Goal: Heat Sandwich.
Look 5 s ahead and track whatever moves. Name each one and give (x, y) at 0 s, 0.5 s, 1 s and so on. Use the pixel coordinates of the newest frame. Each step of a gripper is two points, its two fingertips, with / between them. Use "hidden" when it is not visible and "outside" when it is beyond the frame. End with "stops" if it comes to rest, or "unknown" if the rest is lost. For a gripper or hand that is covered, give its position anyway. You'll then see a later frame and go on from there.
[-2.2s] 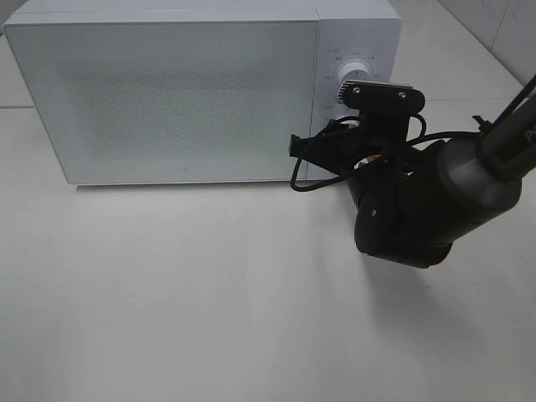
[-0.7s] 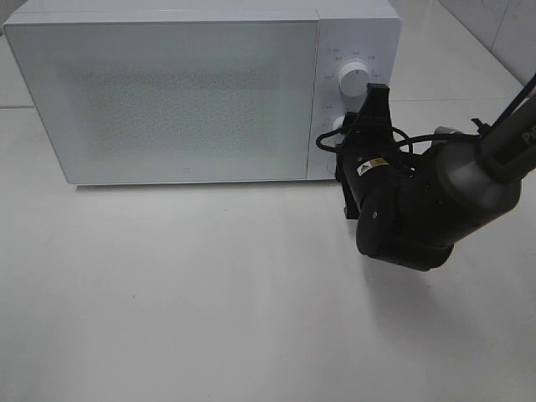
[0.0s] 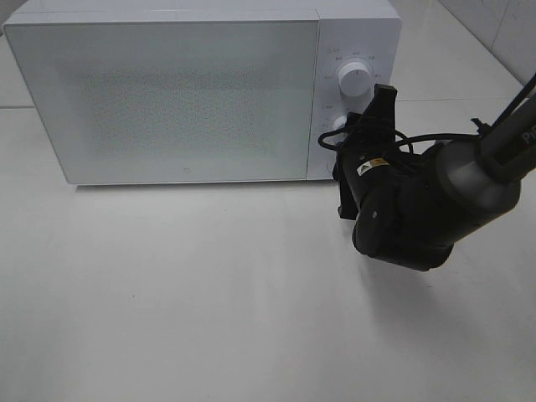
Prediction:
black robot gripper: (349, 120)/(343, 142) (349, 120)/(343, 142) (353, 101)/(337, 177) (353, 101)/(338, 177) (352, 106)/(352, 198) (331, 133)/(328, 178) (321, 204)/(320, 234) (353, 254)/(360, 274) (408, 277)/(425, 298) outside outside

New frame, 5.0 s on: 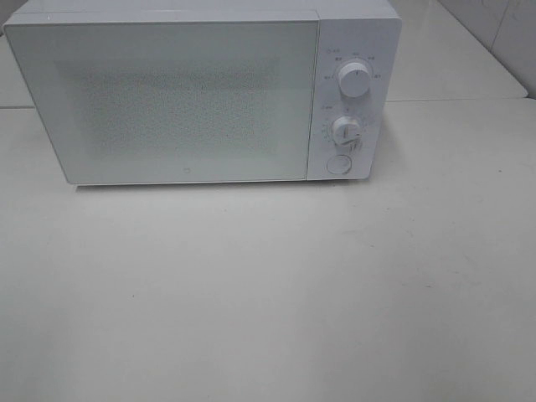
black robot gripper: outside outside outside outside outside (481, 111)/(475, 124) (426, 136)/(424, 148) (354, 171)/(362, 175) (348, 181)/(355, 187) (359, 185)/(362, 195) (369, 188)/(368, 203)

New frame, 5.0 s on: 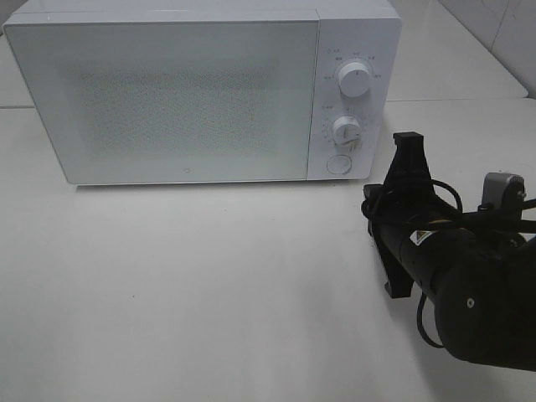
white microwave door: (170, 100) (170, 100) (170, 100) (170, 100) (170, 100) (170, 104) (160, 129) (117, 176) (95, 194) stops
black robot gripper: (369, 188)/(368, 203) (358, 197)/(358, 209) (346, 172)/(345, 183) (341, 162)/(341, 172) (338, 159)/(338, 169) stops

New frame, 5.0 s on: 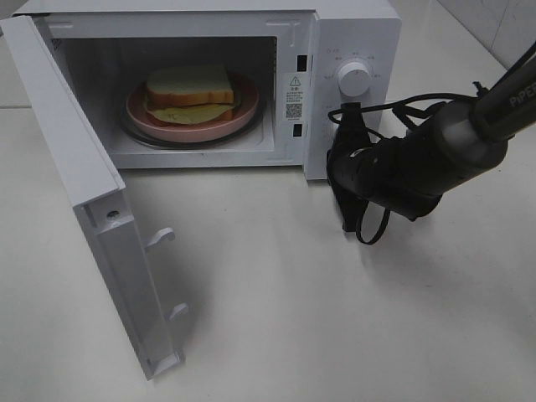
black robot gripper: (336, 156)/(336, 166) (342, 156)/(342, 166) (345, 162)/(346, 175) (325, 174)/(335, 203) (299, 196)/(325, 249) (326, 245)/(361, 279) (367, 262)/(426, 290) (386, 266)/(467, 289) (389, 269)/(450, 269) (370, 231)/(421, 230) (330, 197)/(372, 195)

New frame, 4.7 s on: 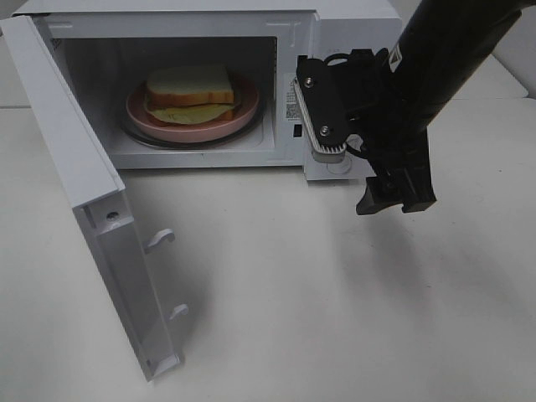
black robot gripper: (358, 211)/(405, 209) (312, 188)/(349, 185) (269, 168)/(298, 166) (242, 160)/(266, 159) (229, 157)/(250, 158) (221, 153)/(241, 157) (218, 145)/(237, 150) (209, 141)/(220, 156) (209, 131)/(214, 148) (209, 129)/(214, 143) (212, 129)/(216, 142)

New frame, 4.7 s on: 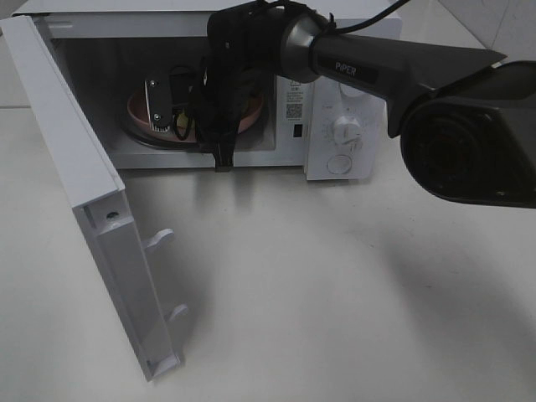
pink plate: (195, 108) (196, 112) (197, 116) (197, 120) (193, 119) (193, 129) (213, 141) (251, 150) (289, 159) (333, 178) (400, 205)
sandwich: (193, 100) (195, 103) (196, 105) (197, 107) (192, 105) (192, 112) (212, 125) (252, 132) (290, 140) (330, 158) (387, 182)
black robot gripper: (209, 128)/(214, 142) (214, 129)/(218, 143) (219, 131)/(223, 145) (224, 132)/(226, 146) (223, 133)/(227, 147) (226, 146)/(231, 160) (249, 160)/(255, 174) (291, 174)/(297, 187) (334, 194)/(345, 208) (382, 219)/(399, 239) (449, 250)/(474, 276)

